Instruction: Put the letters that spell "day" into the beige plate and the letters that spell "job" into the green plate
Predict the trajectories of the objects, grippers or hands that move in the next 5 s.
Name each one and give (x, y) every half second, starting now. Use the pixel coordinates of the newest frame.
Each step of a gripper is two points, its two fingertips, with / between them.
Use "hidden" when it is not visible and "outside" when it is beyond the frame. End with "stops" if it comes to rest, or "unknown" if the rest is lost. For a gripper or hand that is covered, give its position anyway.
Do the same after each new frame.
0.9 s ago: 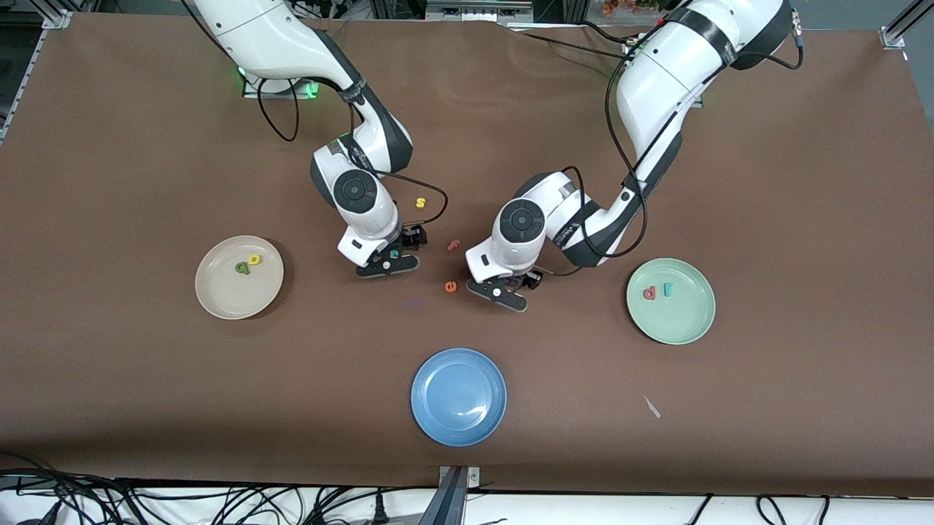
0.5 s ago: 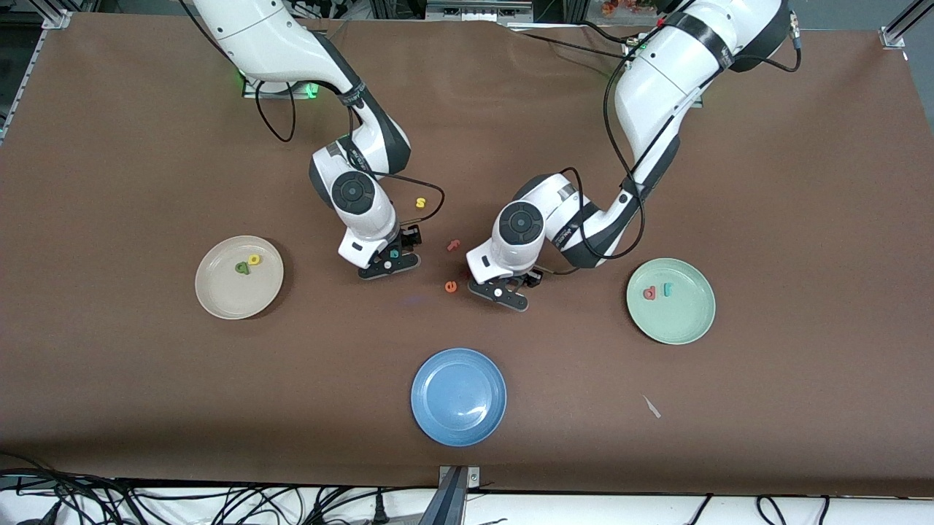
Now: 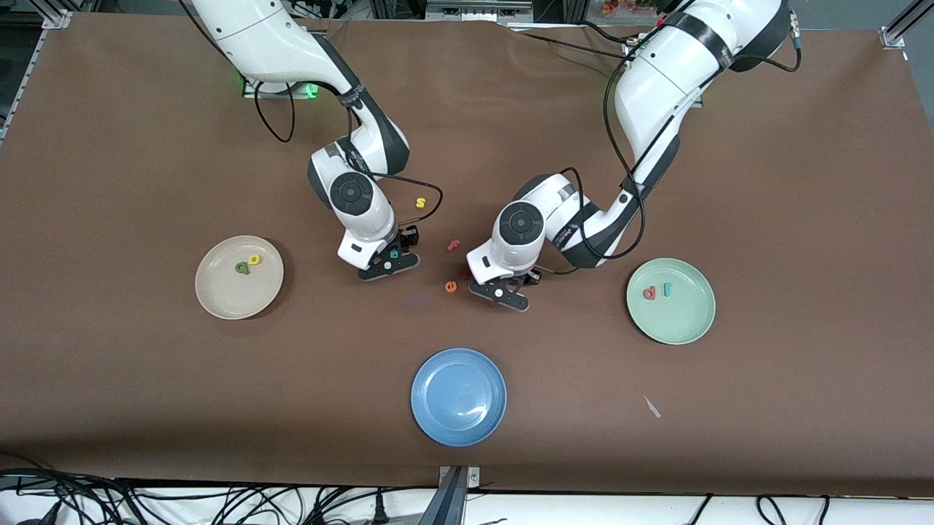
robot's left gripper: (506, 272)/(515, 276) (549, 282)/(560, 285) (593, 278)/(604, 282) (672, 297)/(682, 303) (681, 304)/(690, 310) (675, 303)/(693, 314) (658, 282)/(693, 308) (674, 259)/(716, 288) (694, 225)/(745, 254) (724, 228)/(780, 248) (737, 214)/(797, 220)
robot's right gripper: (383, 256)/(406, 249) (387, 256)/(403, 251) (388, 255)/(400, 252) (389, 255)/(399, 252) (388, 256)/(398, 253) (370, 262)/(380, 259) (319, 271)/(329, 266) (280, 272)/(289, 266) (246, 278)/(255, 272) (223, 288)/(238, 277) (228, 296)/(261, 273)

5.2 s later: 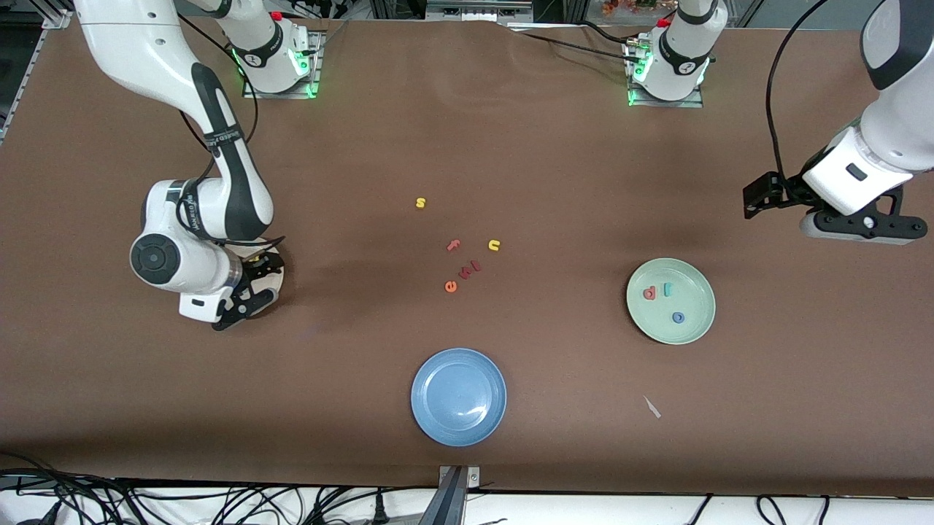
robot's left gripper: (748, 211)/(807, 215) (749, 198)/(810, 202) (756, 194)/(816, 197) (757, 192)/(818, 194) (758, 191)/(819, 193) (760, 191)/(821, 193) (759, 191)/(820, 193) (757, 190)/(818, 193) (760, 191)/(822, 193) (768, 191)/(830, 193) (780, 192)/(843, 193)
robot's right gripper: (241, 291)/(276, 270) (260, 275)/(300, 263) (245, 251)/(289, 243) (196, 226)/(249, 214) (113, 204)/(173, 198) (96, 198)/(158, 189) (89, 185)/(151, 180) (96, 180)/(154, 179) (95, 175)/(154, 173) (99, 174)/(157, 172) (90, 173)/(148, 174)

